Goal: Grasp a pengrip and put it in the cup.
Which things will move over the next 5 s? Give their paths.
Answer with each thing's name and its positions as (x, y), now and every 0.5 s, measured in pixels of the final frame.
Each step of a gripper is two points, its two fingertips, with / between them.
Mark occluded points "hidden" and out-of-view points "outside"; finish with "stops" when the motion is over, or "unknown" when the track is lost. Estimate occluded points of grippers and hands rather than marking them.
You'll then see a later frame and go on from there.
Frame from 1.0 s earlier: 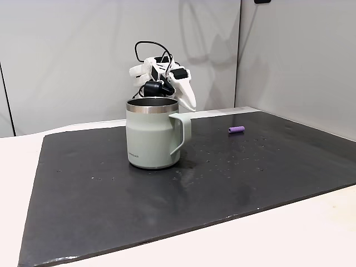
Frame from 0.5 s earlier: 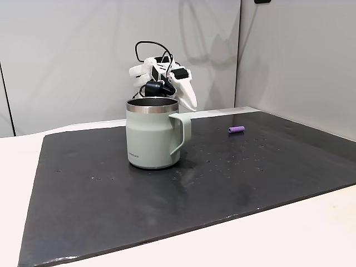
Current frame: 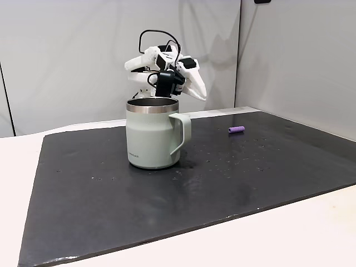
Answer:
purple pen grip: (236, 130) (236, 130) (236, 130) (236, 130) (236, 130) (236, 130) (236, 130) (236, 129) (237, 117) (241, 88) (246, 59)
white robot gripper: (206, 98)/(204, 101) (212, 80)/(210, 83) (225, 77)/(218, 80) (242, 86)/(228, 88) (243, 104)/(229, 102) (244, 121)/(231, 115) (242, 130)/(231, 124) (238, 133)/(231, 129) (236, 120)/(233, 118) (241, 90)/(237, 89) (246, 61)/(241, 61)

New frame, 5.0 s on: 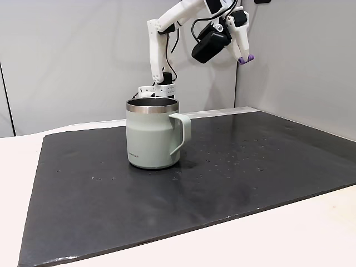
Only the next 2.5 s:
purple pen grip: (246, 59) (212, 52) (169, 46) (151, 46) (153, 92) hidden
white robot gripper: (246, 61)/(241, 61) (210, 53)/(207, 53) (164, 47)/(164, 50) (146, 47)/(147, 51) (142, 34)/(148, 54) (138, 14)/(148, 55)

